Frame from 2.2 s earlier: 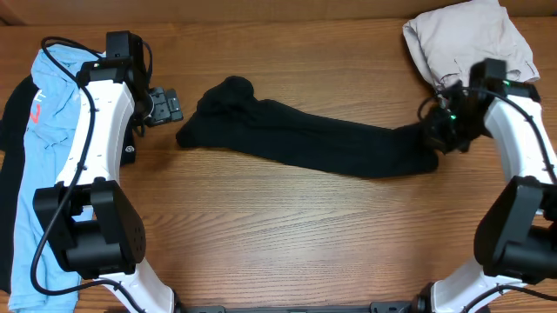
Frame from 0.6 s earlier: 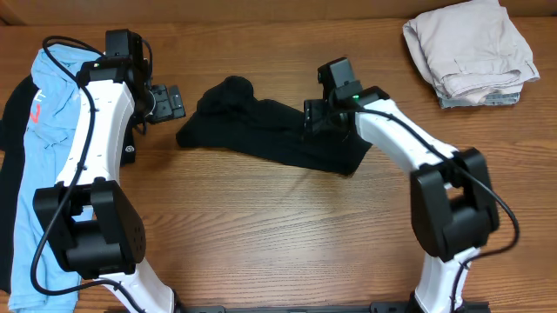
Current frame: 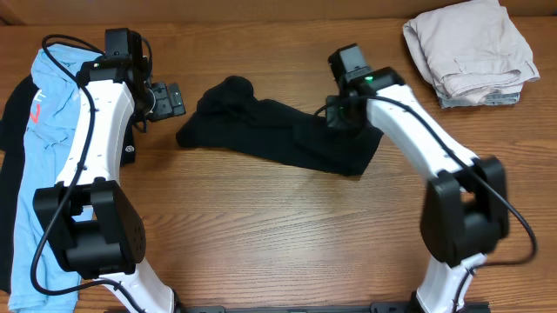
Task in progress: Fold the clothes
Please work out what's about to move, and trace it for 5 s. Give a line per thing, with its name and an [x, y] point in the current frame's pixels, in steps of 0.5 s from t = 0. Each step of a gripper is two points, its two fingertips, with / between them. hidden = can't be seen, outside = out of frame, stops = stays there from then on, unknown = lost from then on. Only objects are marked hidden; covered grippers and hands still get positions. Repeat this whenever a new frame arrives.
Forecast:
black garment: [278, 131] [293, 133] [300, 135] [301, 136] [298, 136] [296, 135] [295, 135] [282, 134] stops
robot's left gripper: [136, 121]/[177, 109] [136, 119]/[177, 108] [136, 119]/[177, 108] [136, 119]/[177, 108] [136, 119]/[177, 108] [136, 119]/[177, 108] [136, 119]/[177, 108] [136, 119]/[177, 108] [142, 118]/[183, 108] [147, 115]/[188, 108] [204, 108]/[234, 115]
robot's right gripper: [344, 121]/[348, 121] [417, 144]/[422, 145] [423, 187]/[443, 199] [398, 151]/[433, 165] [392, 160]/[413, 165] [412, 170]/[412, 170] [390, 141]/[390, 141] [275, 146]/[308, 145] [315, 119]/[322, 119] [306, 140]/[309, 141] [302, 141]/[312, 143]

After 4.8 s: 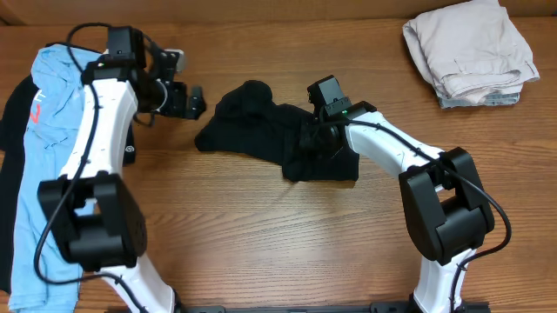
black garment: [280, 135] [281, 135] [281, 136] [284, 139] [287, 142] [290, 145] [291, 145] [291, 145] [293, 141] [301, 134] [305, 129]
robot's left gripper: [171, 103]/[207, 107] [227, 109]/[254, 119] [246, 122]/[247, 122] [211, 112]/[211, 112] [271, 124]/[274, 125] [294, 134]/[327, 154] [300, 50]/[343, 64] [243, 37]/[287, 50] [228, 38]/[273, 52] [226, 41]/[272, 54] [224, 42]/[270, 55]
robot's right gripper: [303, 140]/[310, 141] [301, 142]/[312, 144] [299, 151]/[311, 153] [294, 124]/[299, 125] [328, 106]/[337, 112] [389, 75]/[405, 86] [384, 88]/[404, 96] [293, 121]/[320, 116] [325, 104]/[325, 104] [338, 95]/[375, 100] [326, 112]/[357, 114]

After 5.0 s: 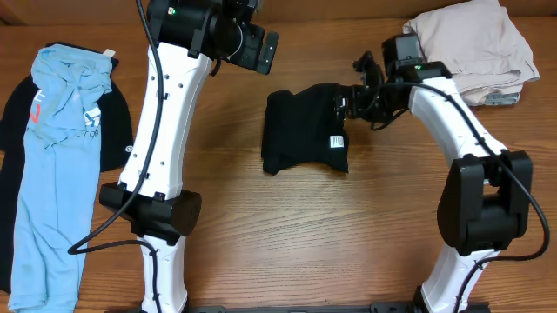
black garment: [305, 129] [279, 137] [292, 125] [363, 83] [434, 41] [477, 29] [478, 50] stops
robot's left gripper: [224, 42]/[270, 55] [223, 44]/[269, 57] [219, 45]/[265, 57] [192, 44]/[239, 49] stops
robot's right gripper: [326, 112]/[357, 114] [302, 129]/[333, 131] [276, 138]/[277, 138] [360, 35]/[361, 36] outside [492, 34]/[492, 35] [501, 54]/[509, 75] [531, 49]/outside [451, 133]/[496, 148] [448, 122]/[499, 126] [390, 153]/[440, 138]

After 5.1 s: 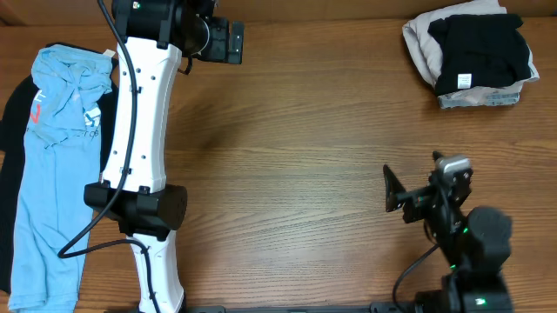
robot's left gripper: [191, 47]/[239, 49] [191, 47]/[239, 49] [191, 47]/[239, 49] [191, 47]/[239, 49] [183, 33]/[234, 38] [158, 124]/[209, 138] [153, 169]/[203, 178] [148, 183]/[195, 185] stops
robot's right gripper: [385, 166]/[432, 153] [381, 181]/[426, 168] stops

